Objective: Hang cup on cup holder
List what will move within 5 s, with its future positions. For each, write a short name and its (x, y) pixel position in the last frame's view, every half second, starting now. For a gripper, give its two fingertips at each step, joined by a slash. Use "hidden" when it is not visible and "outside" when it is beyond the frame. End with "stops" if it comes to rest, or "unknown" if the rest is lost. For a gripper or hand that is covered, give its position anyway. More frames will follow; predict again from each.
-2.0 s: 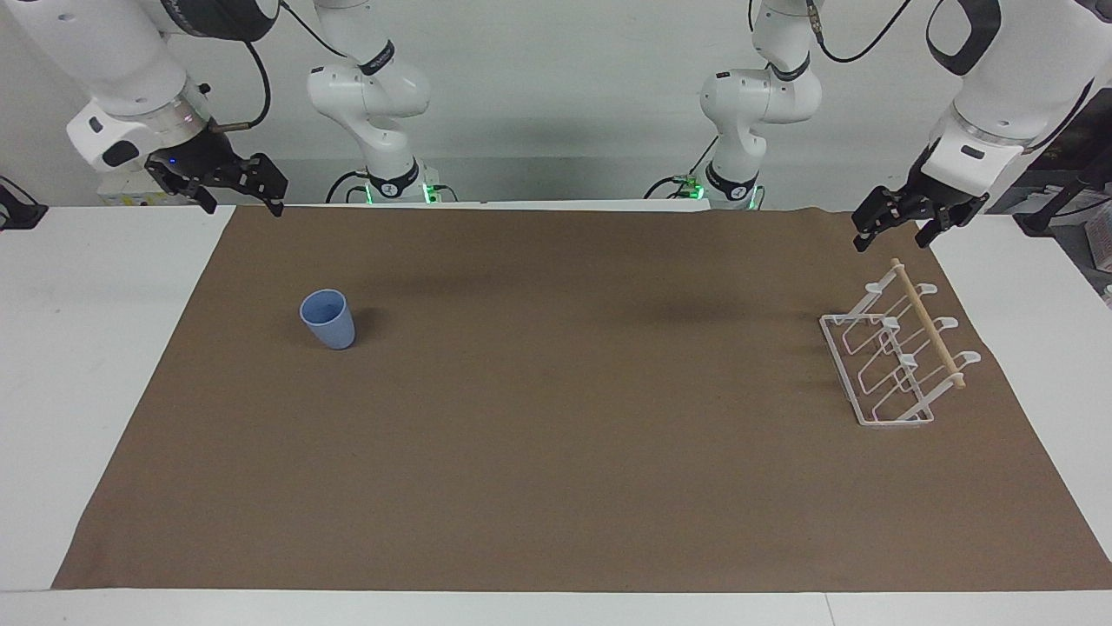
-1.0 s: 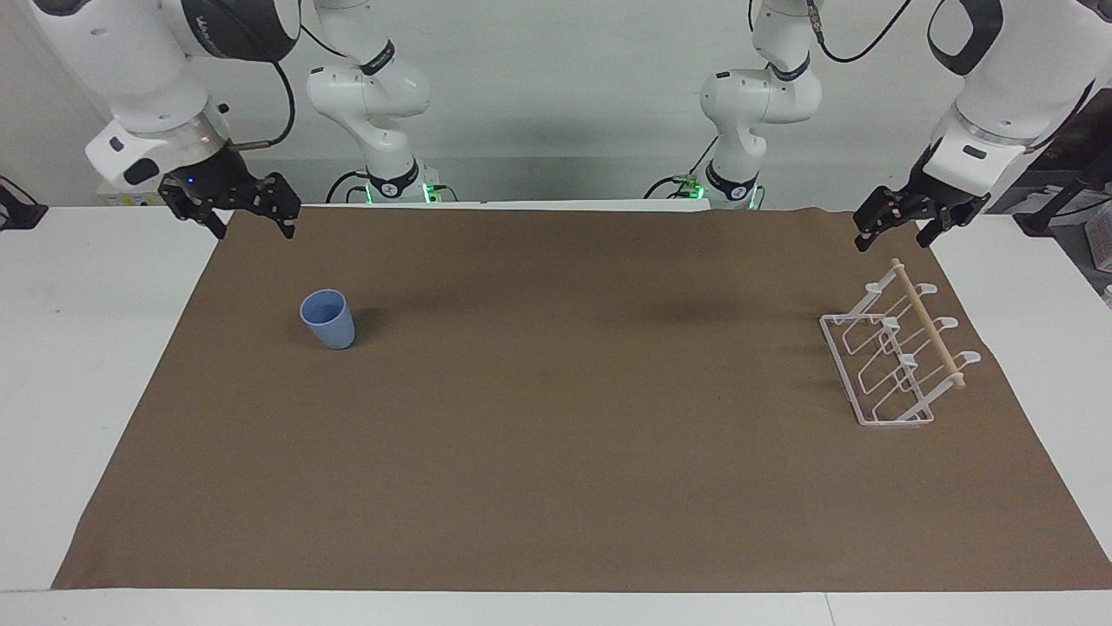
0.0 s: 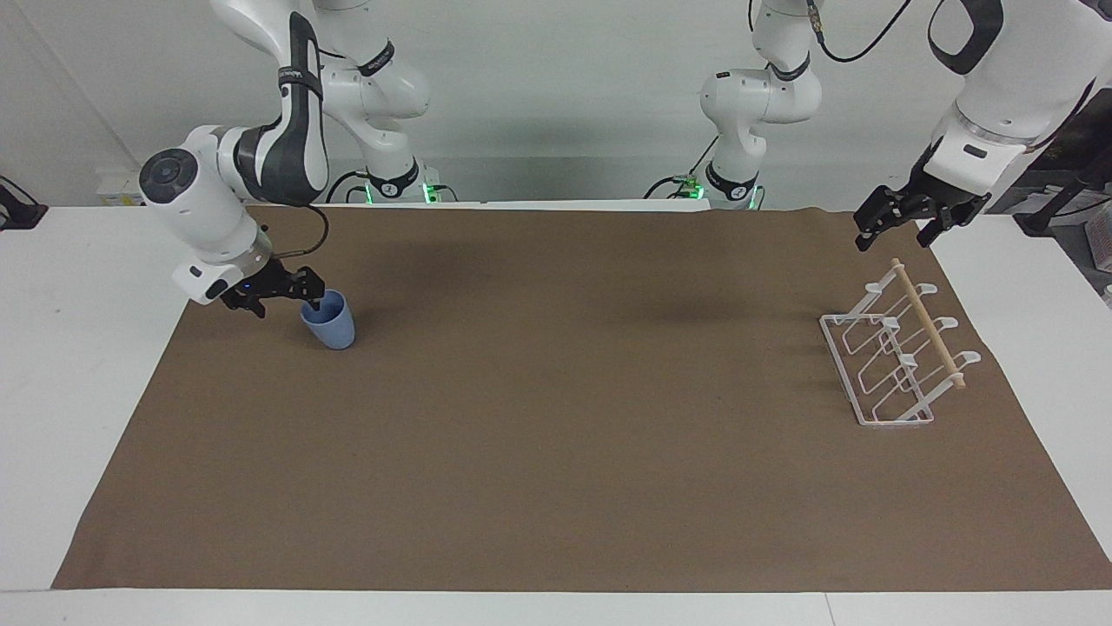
blue cup: (328, 318) (328, 318) (328, 318) (340, 311) (412, 268) (506, 238) (624, 225) (629, 231) stops
robot's left gripper: (865, 244)/(923, 240) (866, 244)/(924, 239) (867, 244)/(924, 239) (873, 244)/(930, 238) (869, 244)/(926, 239) (846, 250)/(892, 238) (774, 264)/(799, 239) (715, 254)/(721, 216) (673, 251)/(675, 212) (666, 260)/(656, 218) (640, 260)/(632, 219)
robot's right gripper: (264, 312)/(315, 306) (274, 317)/(320, 311) (295, 320)/(315, 317) (314, 317)/(316, 316) (387, 276)/(389, 275) (492, 241)/(494, 240) (610, 222)/(611, 222) (610, 230)/(611, 230) stops

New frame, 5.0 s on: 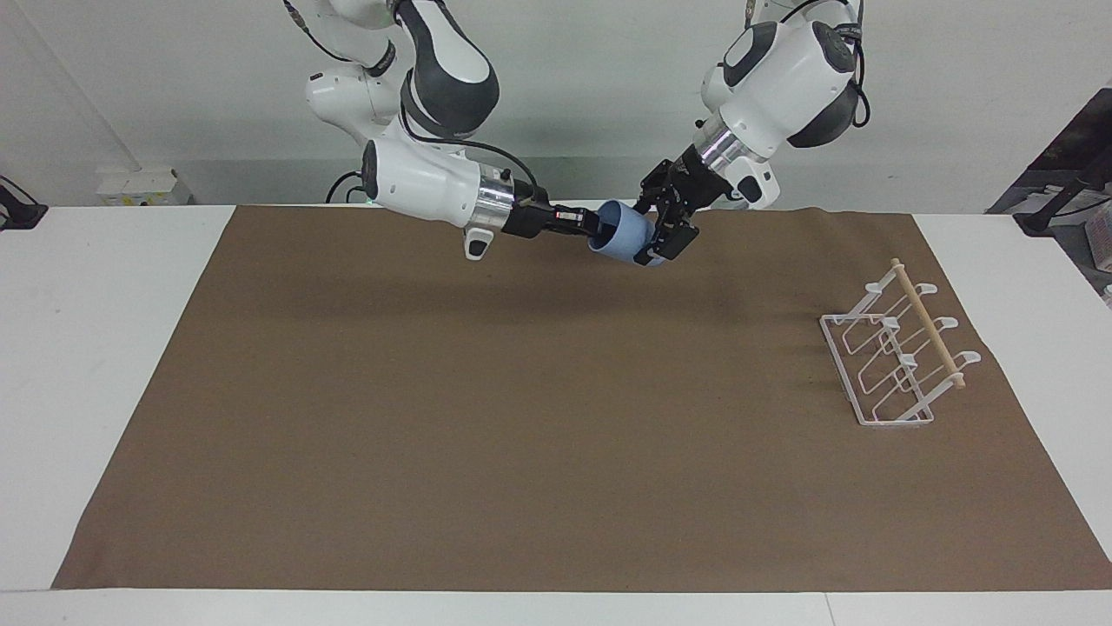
blue cup: (629, 233) (629, 233) (629, 237) (654, 250) (785, 272) (901, 290) (943, 317) (949, 341) (942, 353) (928, 361) (894, 378)
robot's left gripper: (640, 260)/(632, 220) (639, 261)/(632, 228) (640, 263)/(632, 230) (683, 276)/(672, 243) (805, 289)/(789, 257) (943, 288)/(919, 257) (972, 344)/(959, 306) (970, 361)/(961, 321) (951, 370)/(946, 330) (936, 377)/(933, 338) (927, 384)/(923, 334)
robot's right gripper: (610, 232)/(612, 232) (609, 233)/(611, 233) (602, 231)/(617, 231) (573, 237)/(605, 235) (479, 259)/(521, 254) (337, 245)/(391, 251) (267, 208)/(328, 217) (240, 205)/(302, 214) stops

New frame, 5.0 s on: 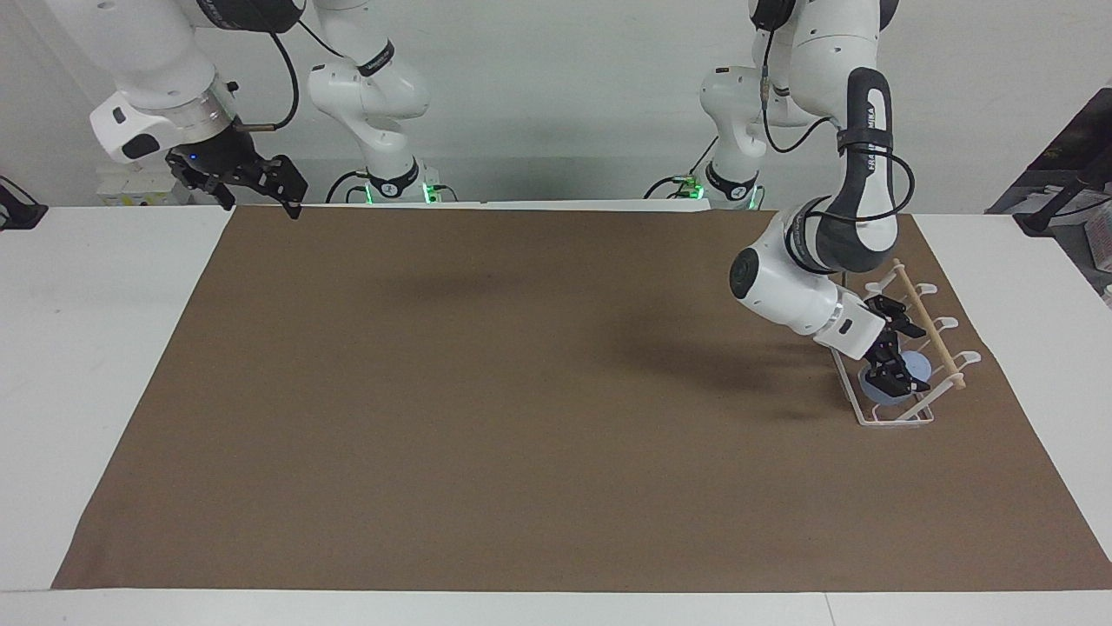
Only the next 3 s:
robot's left gripper: (927, 384)/(923, 334) (938, 375)/(935, 321) (924, 344)/(931, 289) (872, 291)/(906, 250) (860, 269)/(915, 249) (906, 236)/(966, 226) (893, 226)/(952, 219)
robot's right gripper: (232, 205)/(295, 213) (231, 205)/(293, 213) (223, 207)/(286, 212) (212, 213)/(274, 220) stops

